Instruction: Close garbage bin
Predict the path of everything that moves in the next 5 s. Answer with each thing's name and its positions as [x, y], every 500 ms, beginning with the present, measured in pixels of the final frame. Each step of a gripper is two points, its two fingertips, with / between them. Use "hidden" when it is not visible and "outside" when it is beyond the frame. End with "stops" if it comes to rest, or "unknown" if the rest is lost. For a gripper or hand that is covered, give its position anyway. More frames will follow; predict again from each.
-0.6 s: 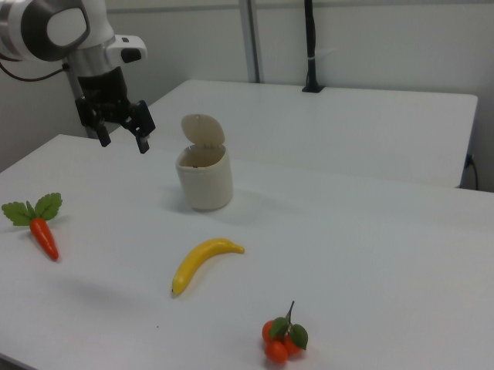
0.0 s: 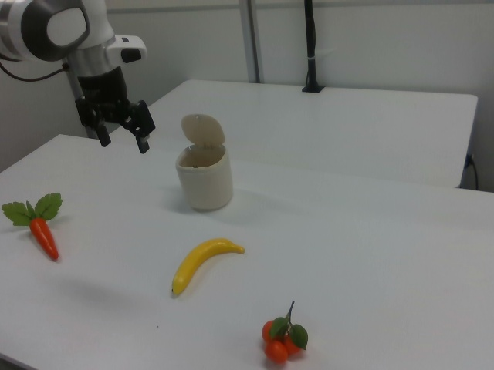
gripper: [144, 150]/[109, 144] [142, 150]/[121, 146] [132, 147]/[130, 147] [133, 146]/[132, 145] [140, 139]/[140, 139] [160, 115]/[160, 115] [174, 99]/[173, 99] [189, 88]/[189, 88] [194, 93]/[194, 93] [200, 97]/[200, 97] [203, 109]/[203, 109]

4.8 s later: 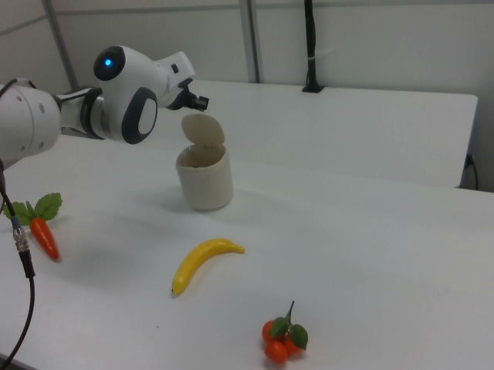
cream garbage bin lid: [203, 131] [202, 134] [201, 137] [201, 142] [201, 149] [202, 153] stops
gripper: [203, 107]/[202, 107] [203, 111]/[203, 111] [202, 123]/[202, 123] [199, 135]/[199, 135] [198, 148]/[198, 148] [198, 158]/[198, 158] [198, 160]/[198, 160] [198, 158]/[197, 158] [186, 141]/[185, 141] [169, 142]/[147, 135] [143, 148]/[111, 136]

